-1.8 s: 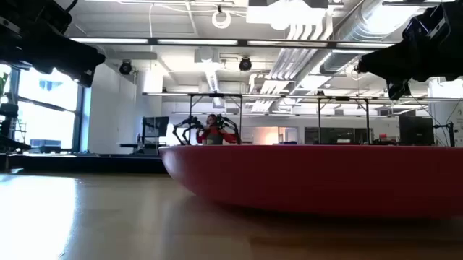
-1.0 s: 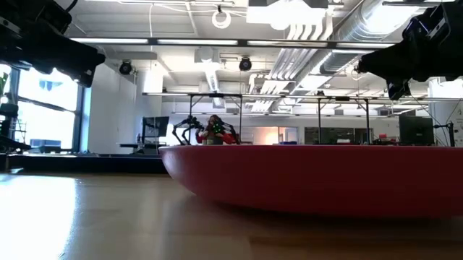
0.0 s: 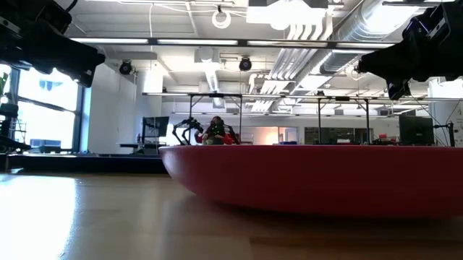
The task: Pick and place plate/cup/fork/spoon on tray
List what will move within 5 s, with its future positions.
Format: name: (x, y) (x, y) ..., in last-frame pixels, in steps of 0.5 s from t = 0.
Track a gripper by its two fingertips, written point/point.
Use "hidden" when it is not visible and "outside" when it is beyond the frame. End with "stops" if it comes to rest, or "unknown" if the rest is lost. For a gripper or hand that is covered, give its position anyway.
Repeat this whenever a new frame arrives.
robot's right gripper: (362, 61)/(359, 66) (362, 61)/(359, 66) (362, 61)/(359, 66) (362, 61)/(359, 66) (359, 42)/(358, 47) (373, 7)/(372, 12) (361, 22)/(363, 26) (344, 36)/(352, 42) (317, 70)/(330, 77) (319, 106)/(334, 111) (320, 138)/(335, 139)

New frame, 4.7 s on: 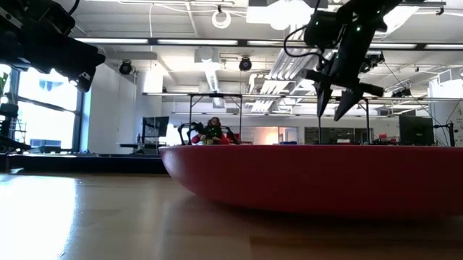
metal utensil: hidden hidden hidden hidden hidden hidden (287, 134) (257, 87) (246, 64) hidden hidden
robot's right gripper: (319, 118)/(334, 122) (322, 149)/(338, 149) (322, 163)/(337, 163) (323, 169)/(335, 169) (327, 169)/(330, 169) (317, 161)/(320, 161) (284, 134)/(286, 135) (251, 83)/(253, 84) (243, 62)/(245, 63) (231, 110)/(233, 111) (233, 142)/(235, 143)

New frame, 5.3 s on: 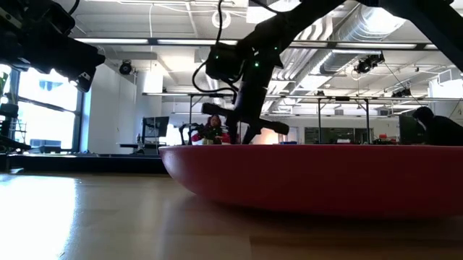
robot's left gripper: (104, 58)/(97, 52) (104, 58)/(97, 52) (104, 58)/(97, 52) (104, 58)/(97, 52) (104, 58)/(97, 52) (104, 58)/(97, 52) (104, 58)/(97, 52) (104, 58)/(97, 52) (104, 58)/(97, 52) (105, 59)/(99, 53) (112, 61)/(108, 56)
robot's right gripper: (235, 155)/(237, 156) (238, 163)/(240, 163) (237, 165)/(240, 166) (235, 165)/(242, 167) (235, 165)/(243, 167) (237, 164)/(244, 165) (236, 163)/(244, 165) (237, 144)/(244, 146) (248, 133)/(255, 134) (252, 135)/(260, 137) (253, 145)/(264, 147)

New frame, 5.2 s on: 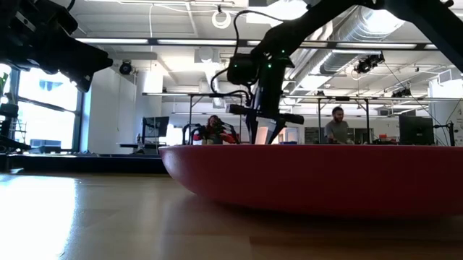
black tray: (143, 164) (143, 164) (154, 164) (171, 164) (178, 164) stops
robot's left gripper: (112, 61)/(108, 56) (112, 61)/(108, 56) (112, 61)/(108, 56) (112, 61)/(108, 56) (112, 61)/(108, 56) (113, 62)/(109, 57) (115, 63)/(111, 58) (116, 64)/(113, 59) stops
robot's right gripper: (253, 149)/(265, 150) (255, 159)/(266, 160) (264, 162)/(276, 162) (278, 163)/(290, 161) (283, 161)/(294, 159) (289, 154)/(300, 151) (292, 109)/(302, 108) (322, 86)/(333, 87) (301, 120)/(313, 124) (291, 147)/(302, 151) (287, 158)/(299, 162)

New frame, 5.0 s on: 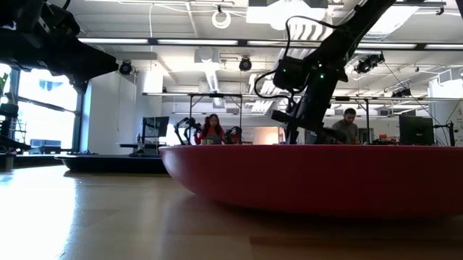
black tray: (180, 164) (186, 164) (203, 164) (203, 164) (203, 164) (203, 164) (204, 164) (209, 164) (215, 164) (222, 164) (223, 164)
robot's left gripper: (118, 66)/(116, 61) (118, 66)/(116, 61) (118, 66)/(116, 61) (118, 66)/(116, 61) (118, 66)/(116, 61) (118, 66)/(116, 61) (119, 66)/(117, 61) (119, 66)/(117, 61) (119, 66)/(117, 61) (119, 66)/(117, 61) (122, 39)/(120, 33)
robot's right gripper: (287, 158)/(299, 162) (292, 162)/(304, 165) (308, 158)/(320, 160) (301, 153)/(313, 156) (303, 155)/(304, 155) (306, 155)/(306, 155) (306, 163)/(306, 163) (310, 163)/(310, 163) (315, 164)/(315, 164) (329, 158)/(329, 158) (317, 125)/(317, 125)

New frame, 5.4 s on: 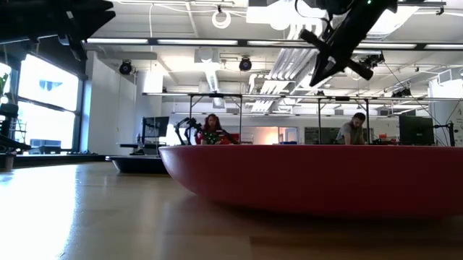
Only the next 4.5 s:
green translucent cup: hidden hidden hidden hidden hidden hidden hidden (0, 101) (1, 102) (45, 83)
robot's left gripper: (116, 11)/(114, 4) outside outside (58, 9)/outside (25, 24)/outside (7, 38)/outside (5, 75)/outside (0, 97)/outside outside (33, 76)/(32, 76)
robot's right gripper: (310, 86)/(310, 86) (301, 72)/(301, 72) (292, 61)/(292, 61) (294, 63)/(294, 63) (296, 66)/(296, 66) (297, 66)/(297, 66) (296, 66)/(296, 66) (296, 65)/(296, 65) (296, 65)/(296, 65) (289, 56)/(289, 56)

